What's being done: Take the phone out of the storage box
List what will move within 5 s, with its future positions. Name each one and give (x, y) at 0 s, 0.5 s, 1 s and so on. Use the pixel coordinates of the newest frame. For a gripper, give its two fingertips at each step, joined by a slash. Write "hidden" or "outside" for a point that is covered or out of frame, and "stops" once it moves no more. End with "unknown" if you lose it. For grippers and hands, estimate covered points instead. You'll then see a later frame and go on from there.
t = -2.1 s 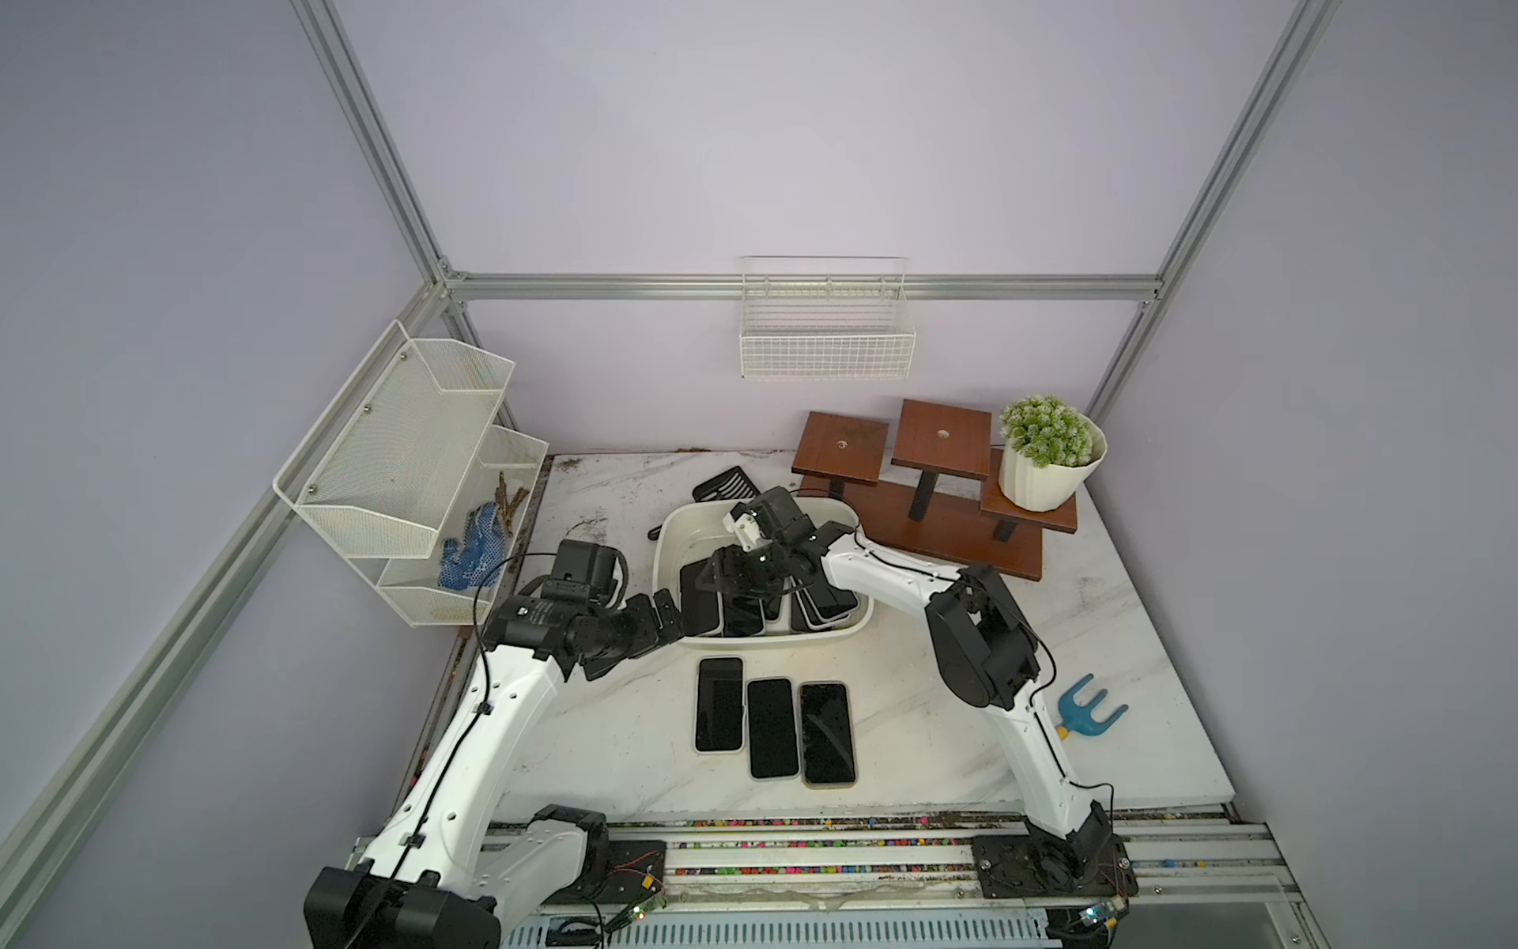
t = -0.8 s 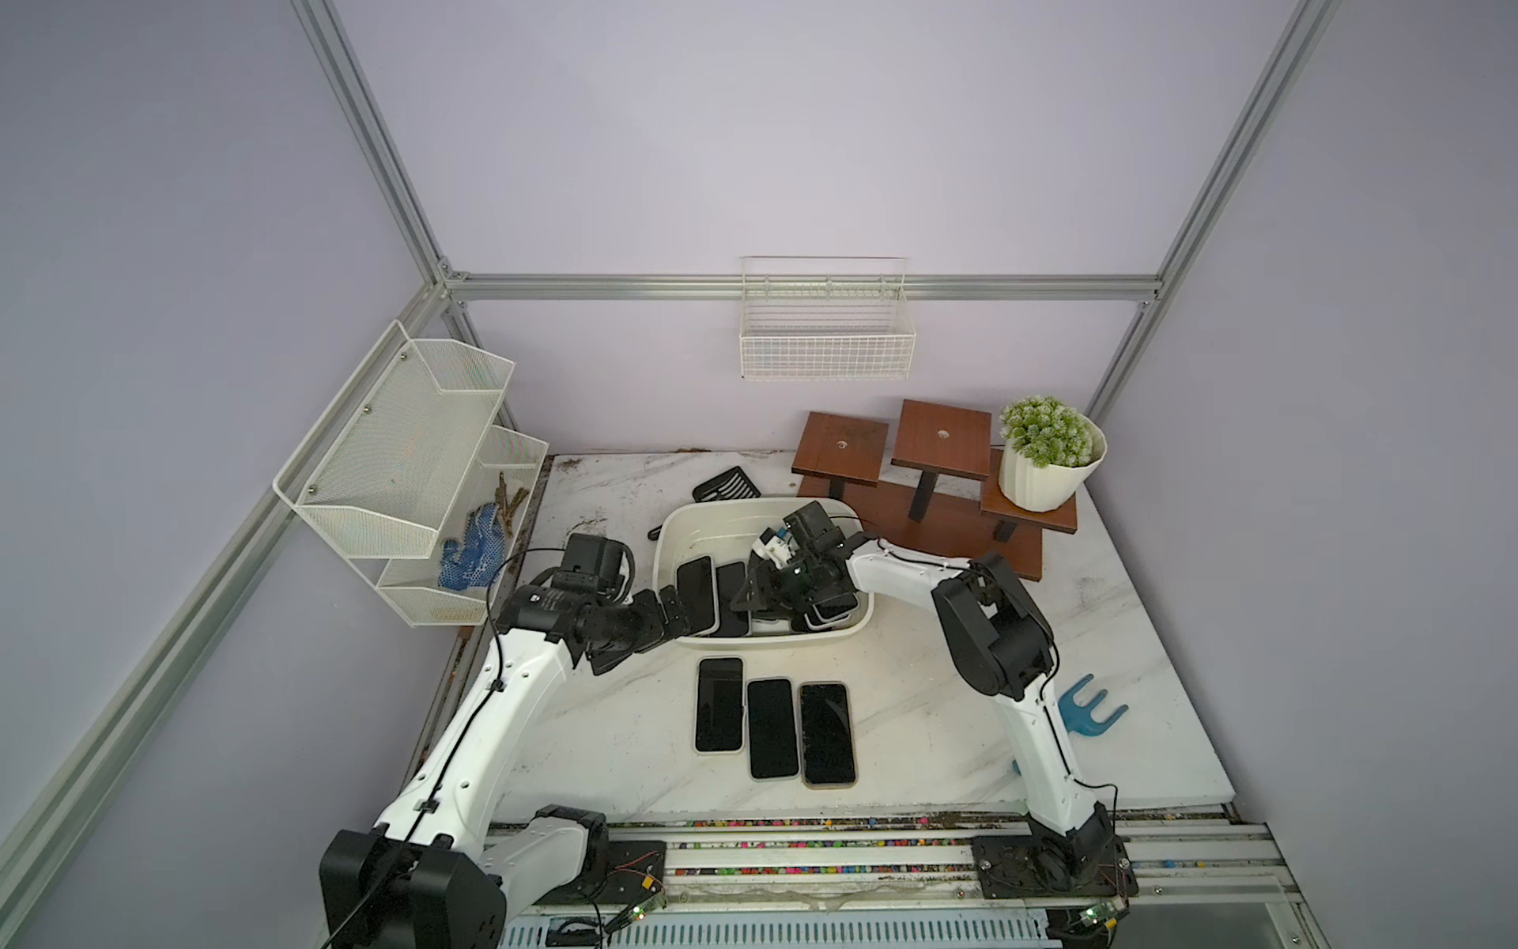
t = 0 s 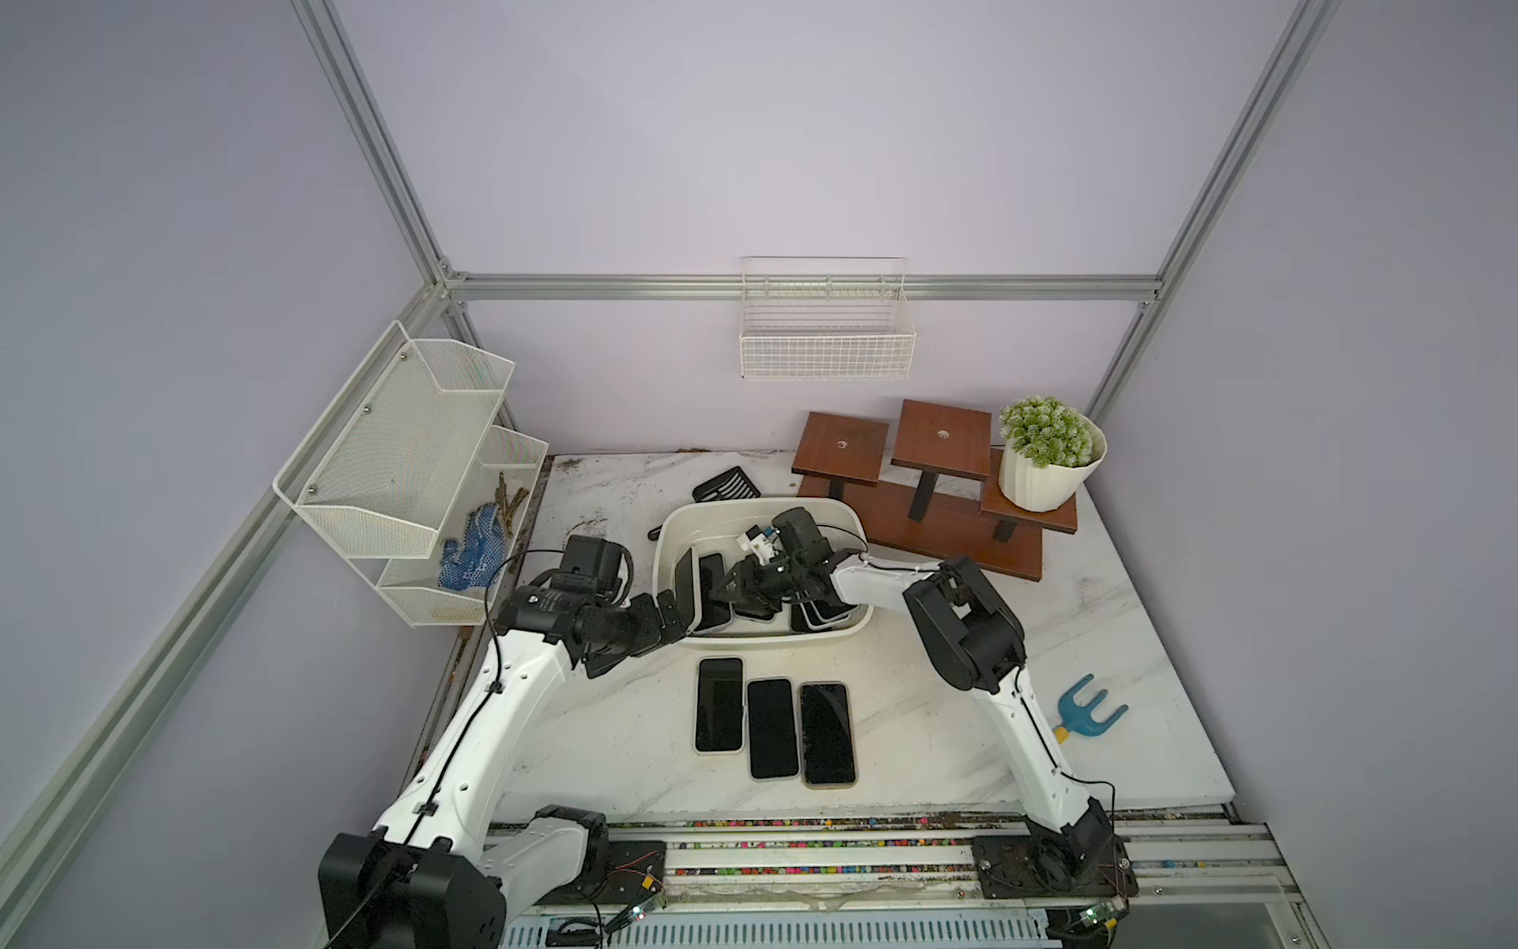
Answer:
black phone with white edge: (714, 591) (716, 587) (762, 561) (784, 558) (788, 531) (786, 518) (783, 519) (781, 529) (790, 541) (800, 547) (823, 554)
black phone with pink edge: hidden hidden (771, 558) (780, 561) (783, 534) (781, 521) (778, 521) (772, 530) (763, 536) stops
robot's left gripper: (627, 652)/(685, 625) (625, 653)/(683, 627) (649, 634)/(702, 607) (700, 594)/(735, 564) (743, 570)/(759, 545) (756, 541)/(760, 532) (757, 535)/(757, 533) (750, 544)/(751, 542) (748, 545)/(750, 543) (735, 547)/(737, 545) (721, 538)/(722, 535)
robot's right gripper: (708, 596)/(719, 605) (705, 595)/(712, 600) (761, 574)/(769, 579) (793, 561)/(799, 567) (790, 535)/(789, 542) (786, 525)/(785, 533) (784, 525)/(783, 534) (779, 530)/(778, 543) (779, 533)/(779, 542) (789, 537)/(789, 545) (812, 546)/(812, 551)

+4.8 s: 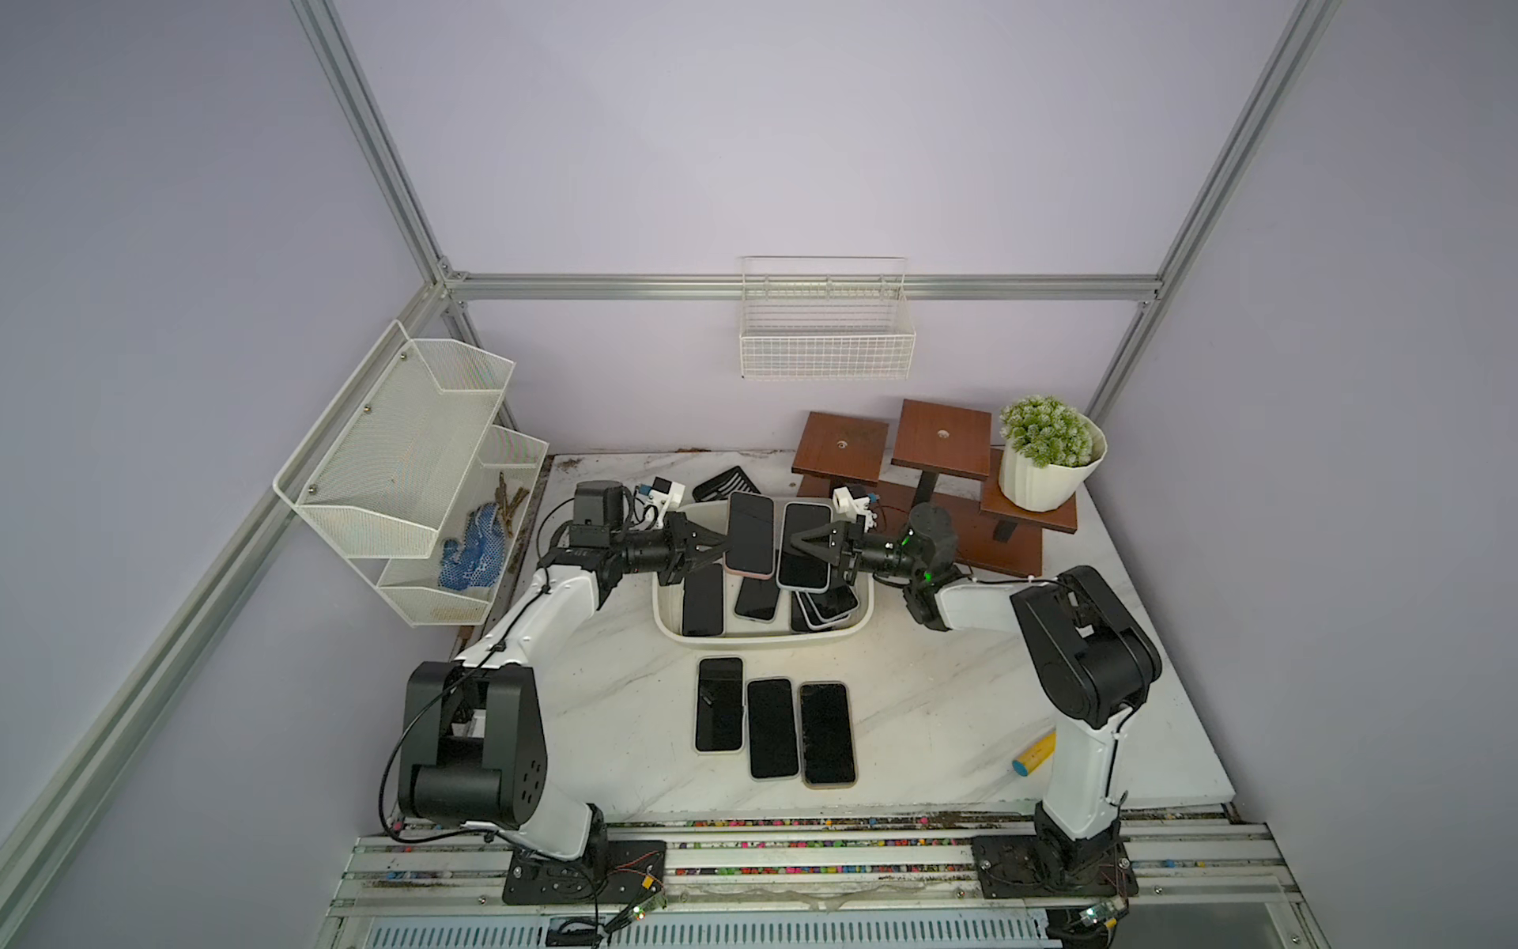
black phone with white edge: (804, 546) (852, 567) (899, 682) (896, 719) (880, 729) stops
black phone with pink edge: (750, 534) (761, 556) (781, 588) (786, 591) (788, 585) (790, 576) (793, 560) (797, 551) (814, 558) (886, 623) (943, 683)
robot's left gripper: (729, 544)/(731, 542) (729, 557)/(730, 554) (763, 605)/(765, 603) (764, 600)/(766, 598) (764, 598)/(766, 596) (765, 591)/(768, 588) (771, 571)/(773, 569) (775, 563)/(776, 561) (774, 565)/(780, 555) (755, 586)/(780, 566) (743, 603)/(778, 587)
robot's right gripper: (793, 540)/(793, 544) (837, 553)/(838, 556) (894, 704)/(899, 706) (875, 728)/(880, 729) (855, 729)/(876, 734) (871, 706)/(920, 717) (836, 575)/(858, 597) (807, 543)/(809, 567) (801, 555)/(801, 559) (876, 563)/(881, 566) (947, 701)/(955, 703)

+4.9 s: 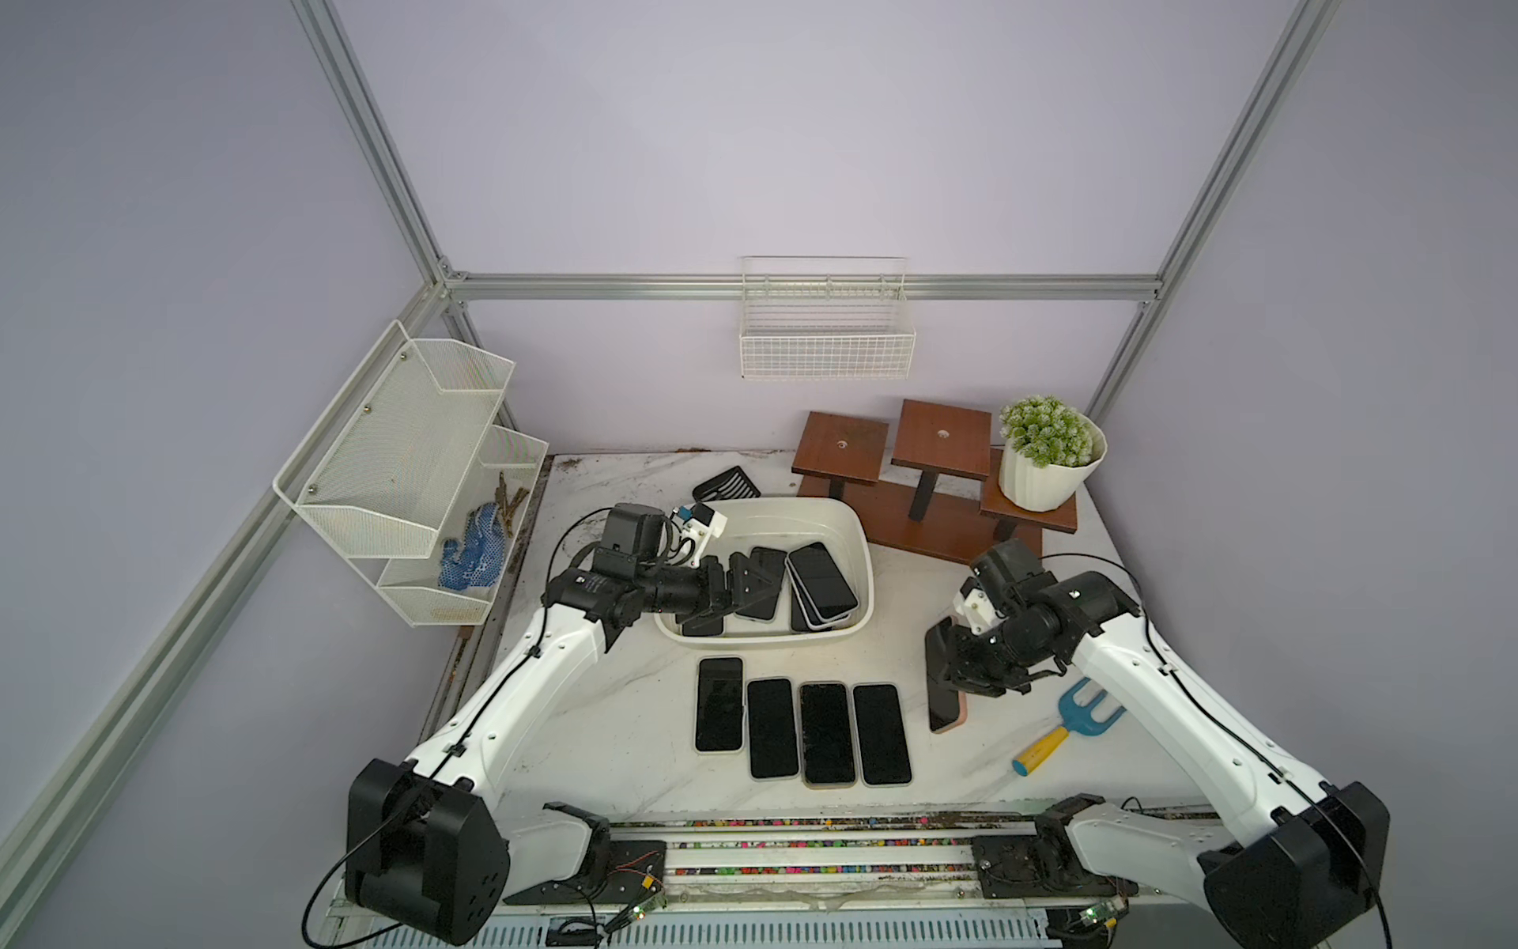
black phone with pink edge: (944, 674) (937, 719) (923, 719) (930, 724) stops
robot's left gripper: (745, 601)/(779, 585) (739, 603)/(775, 588) (737, 602)/(775, 587) (737, 602)/(774, 587) (737, 604)/(775, 588) (725, 600)/(768, 583) (700, 604)/(745, 586) (691, 614)/(738, 595) stops
robot's right gripper: (941, 684)/(949, 686) (936, 728)/(943, 730) (922, 730)/(929, 731) (917, 738)/(951, 745) (922, 714)/(981, 724) (885, 600)/(942, 607) (805, 581)/(856, 569) (791, 576)/(838, 559) (794, 583)/(841, 564) (794, 591)/(835, 575) (795, 590)/(833, 576)

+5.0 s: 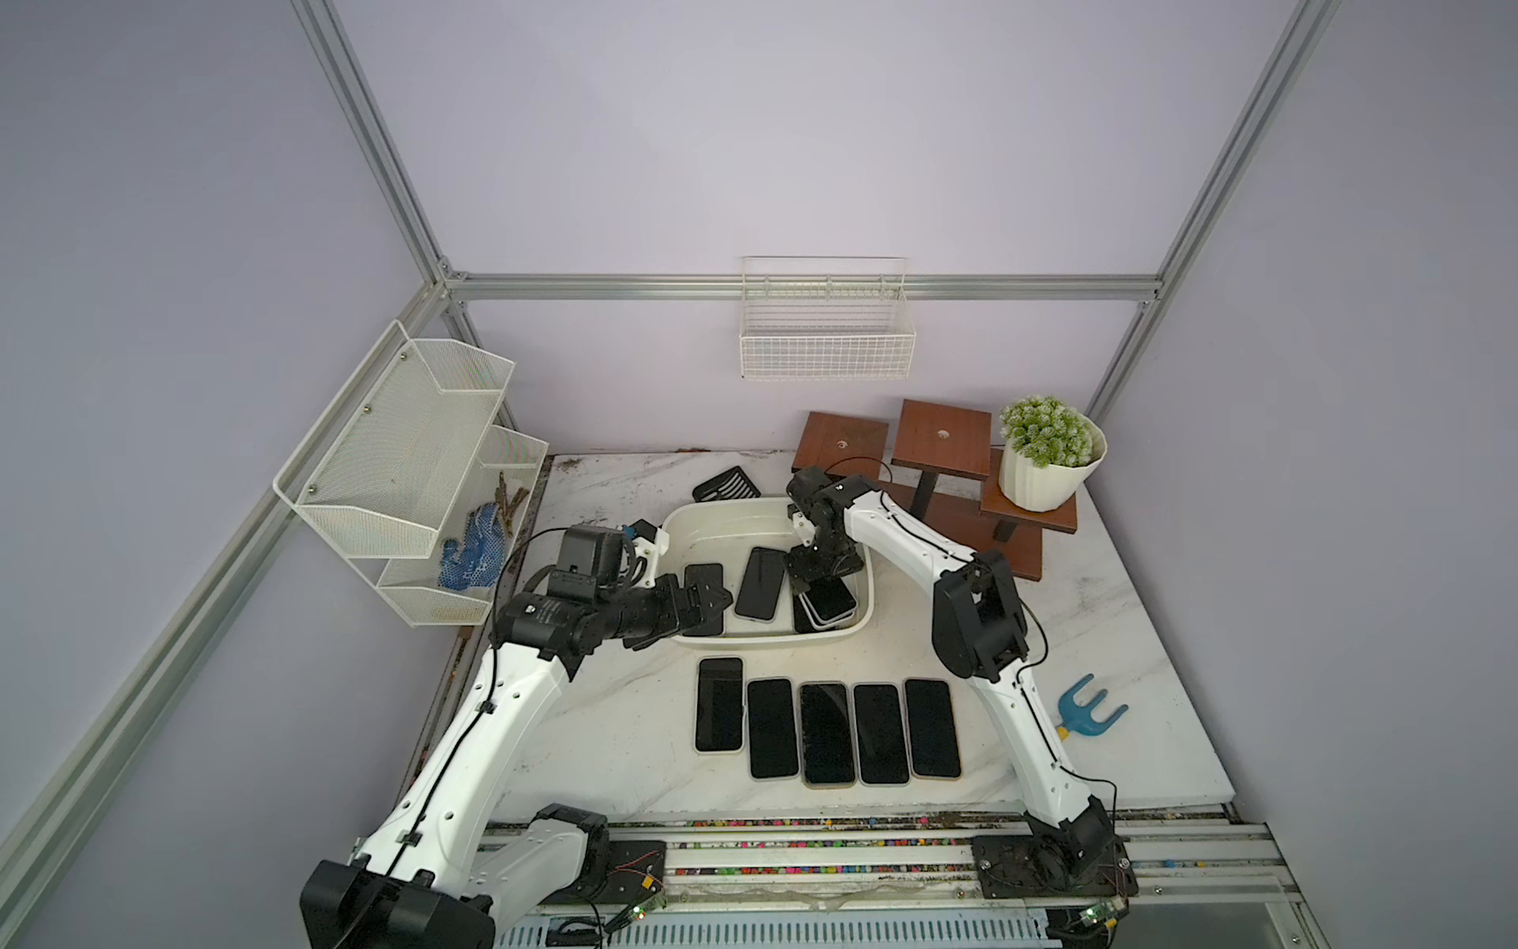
black phone with silver edge: (823, 579) (804, 579) (805, 582) (806, 586) (810, 564) (843, 558) (936, 594) (916, 612) (901, 604) stops
robot's left gripper: (683, 619)/(731, 598) (687, 621)/(733, 599) (686, 627)/(732, 605) (686, 627)/(732, 605) (688, 623)/(733, 602) (695, 615)/(738, 593) (736, 604)/(778, 585) (737, 602)/(779, 584) (720, 613)/(766, 596) stops
robot's right gripper: (795, 590)/(833, 576) (773, 580)/(812, 575) (773, 590)/(818, 583) (778, 592)/(818, 585) (785, 571)/(825, 562) (802, 548)/(845, 540) (918, 611)/(968, 611) (888, 613)/(933, 613) (877, 607)/(918, 608) (872, 614)/(922, 618) (868, 619)/(911, 623)

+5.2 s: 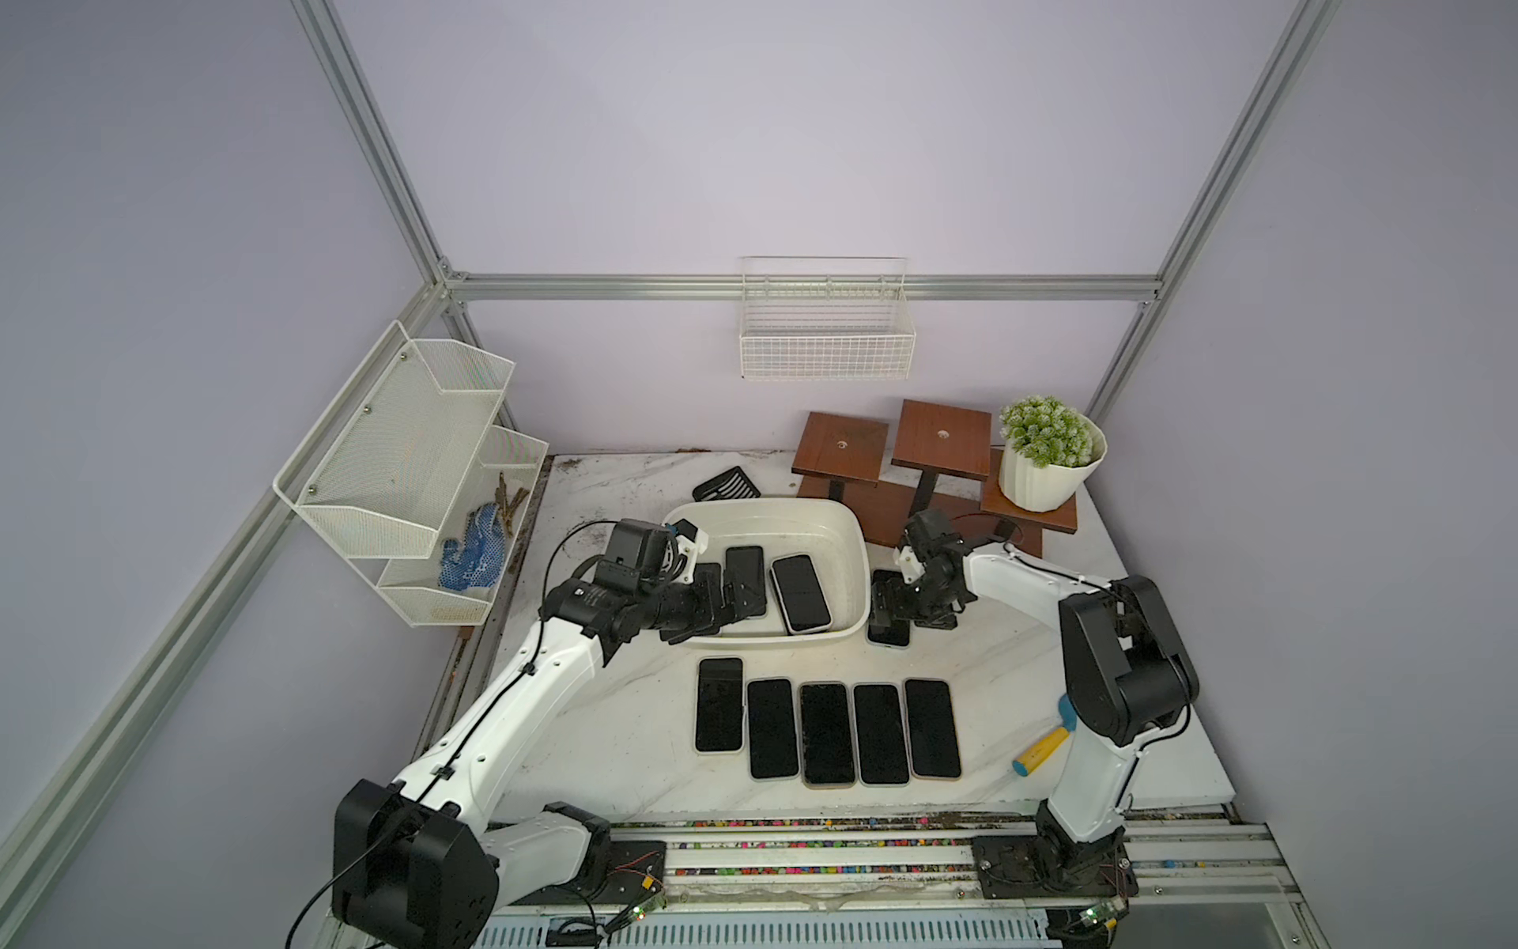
black phone with white edge: (799, 593) (799, 593) (799, 593) (799, 593) (799, 593) (801, 593) (802, 565) (870, 560) (931, 591) (940, 608) (939, 613)
robot's left gripper: (718, 617)/(764, 599) (716, 614)/(763, 596) (695, 610)/(742, 590) (677, 624)/(724, 603) (676, 628)/(724, 607) (674, 631)/(722, 609) (676, 630)/(723, 608) (709, 618)/(753, 596) (740, 606)/(784, 588) (730, 605)/(775, 589) (722, 612)/(769, 594)
robot's right gripper: (871, 619)/(918, 622) (859, 543)/(910, 544) (778, 576)/(828, 566) (778, 594)/(827, 582) (777, 600)/(826, 587) (779, 597)/(818, 587) (777, 575)/(817, 566) (828, 536)/(872, 534) (920, 603)/(967, 608) stops

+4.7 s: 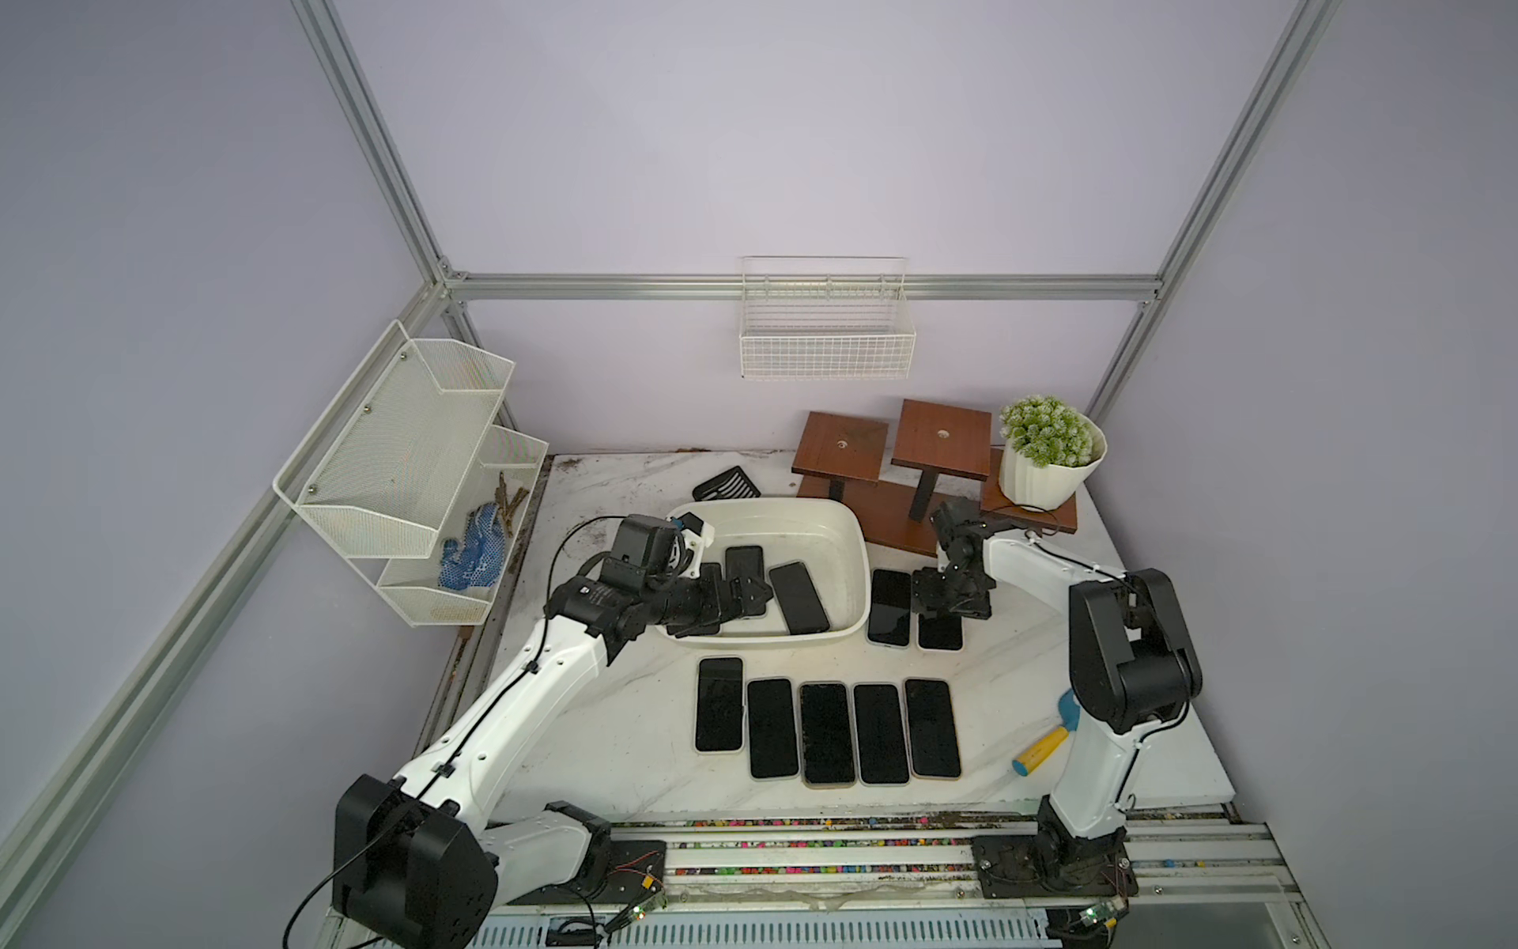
robot's left gripper: (724, 610)/(771, 593) (720, 613)/(767, 596) (711, 613)/(760, 596) (700, 616)/(750, 598) (688, 627)/(739, 609) (683, 632)/(735, 616) (672, 636)/(724, 619) (672, 633)/(724, 616) (698, 601)/(740, 577) (714, 597)/(754, 573) (703, 614)/(746, 589)
robot's right gripper: (918, 607)/(962, 612) (911, 612)/(964, 618) (904, 551)/(957, 562) (800, 566)/(850, 561) (783, 613)/(831, 595) (773, 613)/(820, 593) (774, 602)/(816, 583) (778, 598)/(816, 583) (786, 539)/(824, 531) (793, 549)/(836, 546) (762, 603)/(806, 594)

